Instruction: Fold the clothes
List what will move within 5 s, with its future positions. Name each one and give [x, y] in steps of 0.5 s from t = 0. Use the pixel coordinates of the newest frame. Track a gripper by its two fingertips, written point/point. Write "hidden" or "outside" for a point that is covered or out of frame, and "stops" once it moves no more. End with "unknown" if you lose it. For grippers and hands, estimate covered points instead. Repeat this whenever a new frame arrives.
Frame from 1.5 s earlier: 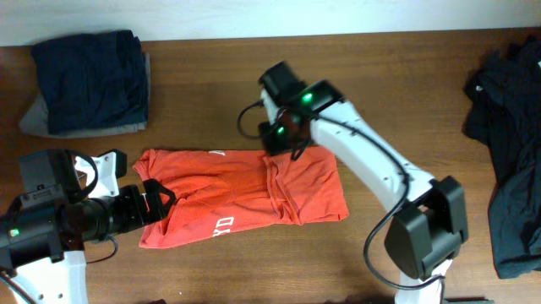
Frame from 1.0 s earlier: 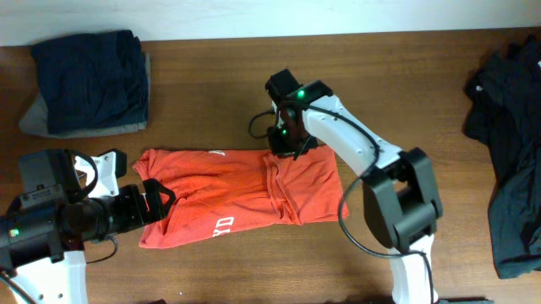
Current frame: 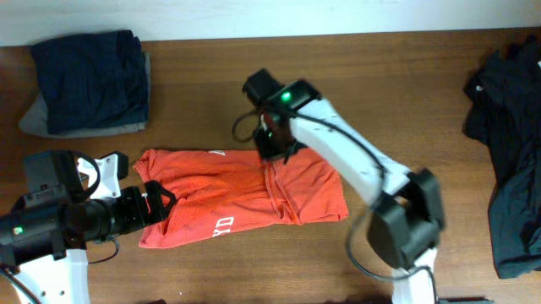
robot's right gripper: [273, 152]/[278, 151] [283, 161]/[286, 160] [272, 175]/[273, 175] [295, 166]/[297, 165] [301, 193]/[303, 193] [288, 207]/[292, 207] [277, 218]/[277, 218] [301, 184]/[308, 183] [294, 213]/[299, 212] [280, 223]/[287, 222] [282, 224]/[286, 223]

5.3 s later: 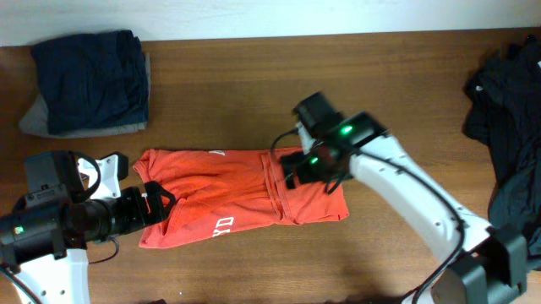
red-orange T-shirt: [239, 192] [239, 192] [239, 192] [239, 192] [238, 193] [257, 192] [283, 188] [284, 187] [272, 187] [265, 188] [258, 189]
robot's right gripper: [287, 179]/[327, 173] [332, 164]/[369, 161] [318, 176]/[351, 174] [313, 187]/[345, 186] [315, 192]/[325, 192] [338, 191]/[339, 191] [374, 175]/[375, 175] [351, 175]/[352, 174] [330, 183]/[332, 183] [314, 182]/[317, 181] [298, 190]/[308, 187]

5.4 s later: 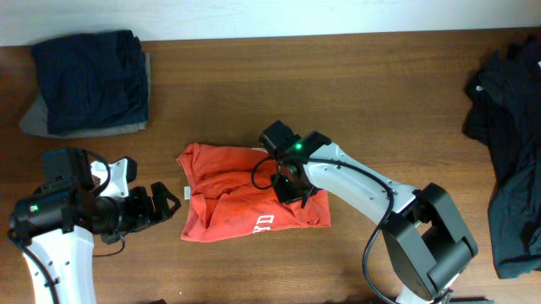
robot's right gripper: [287, 197]/[296, 193] [270, 181]/[289, 175] [306, 145]/[312, 144] [294, 158]/[294, 158] [275, 172]/[275, 172] [277, 158]/[278, 157] [293, 183]/[296, 182] [289, 213]/[290, 213] [281, 186]/[284, 185] [285, 180]/[287, 180] [282, 179]/[286, 180]

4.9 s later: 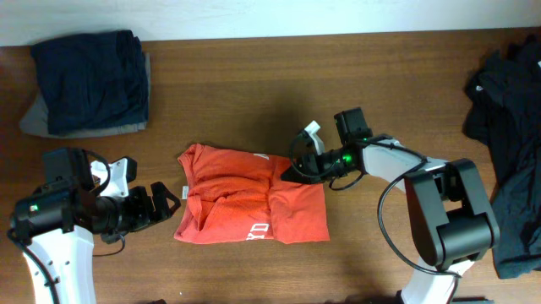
robot's left gripper: [140, 223]/[178, 205] [141, 224]/[178, 206] [141, 224]/[178, 206] [141, 224]/[178, 206] [141, 224]/[178, 206] [140, 224]/[178, 206] [145, 213]/[180, 196] [165, 191]/[190, 177] [174, 192]/[196, 177] [193, 185]/[217, 176] [200, 187]/[221, 178]
robot's right gripper: [282, 178]/[285, 178] [284, 184]/[284, 184] [289, 164]/[289, 164] [285, 204]/[285, 204] [289, 223]/[289, 223] [288, 216]/[291, 218] [291, 176]/[320, 180] [298, 184]/[330, 186] [299, 185]/[331, 187] stops

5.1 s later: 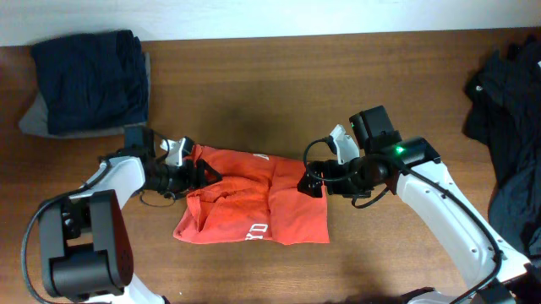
red-orange T-shirt: [252, 198] [243, 198] [234, 199] [211, 186] [215, 187] [225, 192] stops
robot's left gripper: [203, 188]/[221, 179] [221, 188]/[228, 186] [204, 192]/[206, 192] [168, 160]/[171, 160] [191, 165]/[194, 164] [219, 174]/[223, 174] [226, 187]/[236, 189] [226, 186]/[265, 192] [230, 157]/[272, 163] [181, 154]/[224, 145] [188, 168]/[226, 155]

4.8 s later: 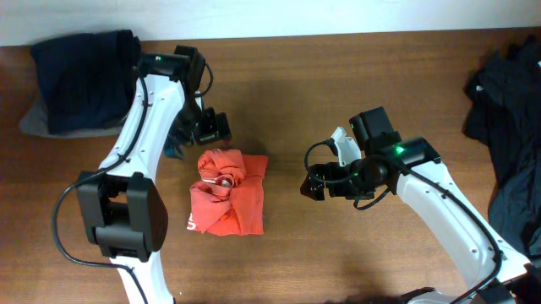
robot's left gripper: [186, 159]/[225, 146] [189, 176]/[226, 162] [203, 175]/[227, 166] [217, 171]/[217, 170] [237, 171]/[244, 169] [256, 171]/[266, 171] [244, 156]/[281, 159] [176, 175]/[218, 173] [172, 190]/[212, 187] [189, 195]/[224, 191] [208, 199]/[210, 198]

